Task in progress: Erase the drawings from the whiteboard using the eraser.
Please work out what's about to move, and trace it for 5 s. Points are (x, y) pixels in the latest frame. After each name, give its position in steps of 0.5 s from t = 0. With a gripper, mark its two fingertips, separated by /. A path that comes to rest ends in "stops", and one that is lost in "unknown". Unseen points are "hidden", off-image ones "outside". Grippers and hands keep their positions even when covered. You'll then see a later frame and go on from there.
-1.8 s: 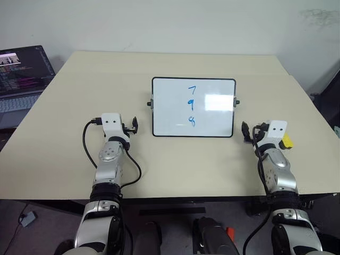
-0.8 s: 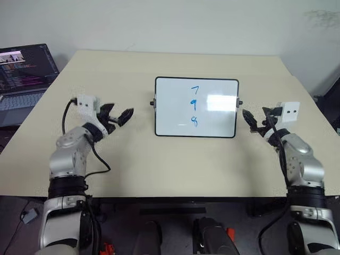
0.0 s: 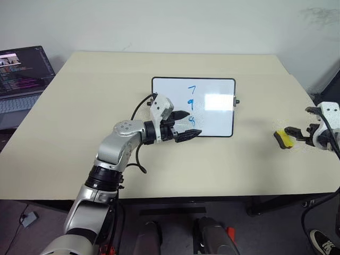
yellow and black eraser: (284, 139) (284, 139) (282, 139) (279, 139) (279, 139) (279, 139) (279, 138) (276, 138) (273, 138) (270, 137) (268, 137)
left gripper: (202, 131)/(190, 114) (200, 134)/(189, 118) (200, 134)/(188, 118) (200, 133)/(187, 117) (200, 134)/(187, 117) (201, 136)/(189, 118) (202, 138)/(190, 120) (201, 137)/(189, 120) (199, 135)/(187, 118) stops
right gripper: (285, 129)/(305, 131) (277, 135)/(291, 137) (278, 136)/(286, 137) (282, 134)/(284, 137) (276, 133)/(288, 135) (272, 135)/(288, 135) (271, 136)/(282, 135) (273, 134)/(278, 135) (273, 130)/(278, 133) (274, 127)/(278, 130) (269, 129)/(275, 131)

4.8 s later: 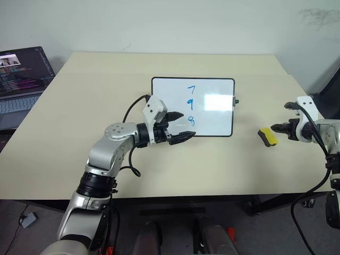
yellow and black eraser: (268, 137) (268, 137) (268, 137) (268, 134) (260, 114) (222, 82) (197, 82) hidden hidden hidden hidden
left gripper: (196, 133)/(184, 115) (199, 137)/(188, 119) (203, 141)/(192, 123) (203, 143)/(192, 124) (193, 134)/(181, 116) (170, 111)/(153, 96) (164, 113)/(146, 99) (164, 118)/(147, 104) stops
right gripper: (270, 127)/(276, 130) (268, 131)/(274, 132) (266, 136)/(272, 134) (264, 136)/(270, 132) (257, 117)/(263, 113) (219, 86)/(228, 80) (195, 88)/(201, 78) (193, 92)/(197, 82) (196, 96)/(199, 86) (201, 91)/(204, 82) (193, 93)/(197, 84)

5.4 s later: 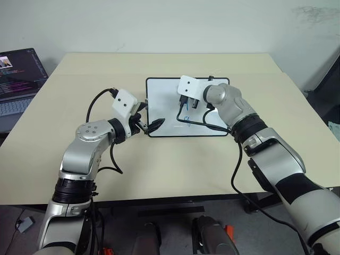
yellow and black eraser: hidden hidden (205, 91) hidden hidden (201, 89) (217, 100) (225, 97) (220, 81) (217, 82) (215, 85)
left gripper: (165, 118)/(148, 104) (166, 119)/(149, 104) (166, 119)/(149, 104) (166, 119)/(149, 105) (166, 120)/(149, 105) (164, 121)/(148, 106) (160, 125)/(144, 108) (158, 126)/(143, 107) (160, 122)/(145, 103) (159, 123)/(144, 104) (159, 125)/(145, 105)
right gripper: (184, 98)/(188, 88) (201, 94)/(205, 84) (200, 96)/(204, 86) (185, 95)/(188, 86) (182, 94)/(186, 84) (200, 94)/(204, 84) (217, 104)/(221, 94) (227, 101)/(231, 91) (223, 87)/(228, 76) (220, 88)/(225, 77) (218, 91)/(223, 81)

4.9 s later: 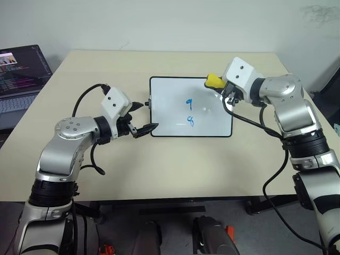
yellow and black eraser: (216, 83) (209, 95) (199, 105) (198, 99) hidden hidden hidden hidden hidden (204, 89) (217, 104)
left gripper: (159, 124)/(144, 105) (161, 128)/(147, 109) (163, 135)/(150, 115) (164, 136)/(151, 117) (164, 137)/(151, 117) (165, 136)/(151, 117) (165, 136)/(151, 117) (165, 136)/(152, 117) (165, 136)/(152, 116) (165, 134)/(151, 115) (160, 135)/(146, 116)
right gripper: (219, 89)/(224, 78) (212, 100)/(216, 90) (200, 109)/(203, 100) (197, 103)/(200, 94) (195, 108)/(198, 98) (195, 111)/(198, 102) (194, 108)/(196, 98) (186, 113)/(188, 104) (190, 103)/(193, 94) (200, 96)/(204, 86) (218, 109)/(221, 99)

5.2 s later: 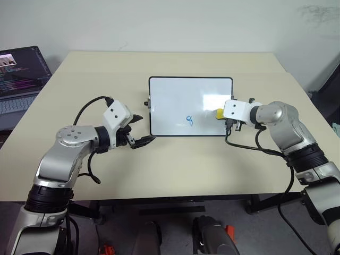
yellow and black eraser: (225, 114) (214, 90) (211, 91) (206, 95) (204, 101) (202, 117) (198, 121) (199, 108) hidden hidden (195, 120)
left gripper: (156, 137)/(143, 118) (159, 134)/(147, 115) (160, 133)/(147, 114) (161, 134)/(148, 114) (162, 134)/(149, 115) (162, 139)/(150, 120) (163, 142)/(151, 123) stops
right gripper: (227, 118)/(229, 109) (215, 95)/(219, 85) (212, 96)/(216, 86) (208, 101)/(212, 91) (207, 106)/(210, 97) (203, 121)/(205, 112) (200, 126)/(201, 116) (199, 117)/(200, 107) (196, 127)/(198, 118) (197, 108)/(200, 98) (196, 120)/(198, 110)

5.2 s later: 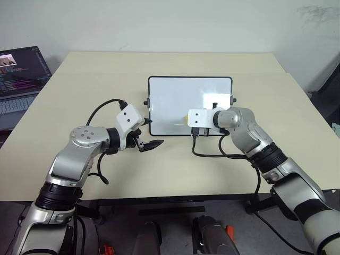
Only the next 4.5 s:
yellow and black eraser: (195, 120) hidden hidden hidden hidden hidden (260, 95) (280, 122) (288, 138) (291, 142)
left gripper: (164, 141)/(152, 121) (164, 141)/(153, 121) (165, 141)/(153, 121) (165, 140)/(153, 120) (165, 139)/(154, 120) (168, 141)/(157, 121) (173, 143)/(162, 124) (194, 151)/(185, 129) (212, 152)/(204, 128) (216, 147)/(206, 124)
right gripper: (195, 124)/(197, 115) (193, 122)/(195, 112) (190, 116)/(192, 106) (194, 123)/(195, 113) (192, 126)/(193, 116) (213, 115)/(216, 105) (251, 103)/(258, 93) (278, 126)/(285, 117) (285, 141)/(293, 135) (284, 134)/(300, 130)

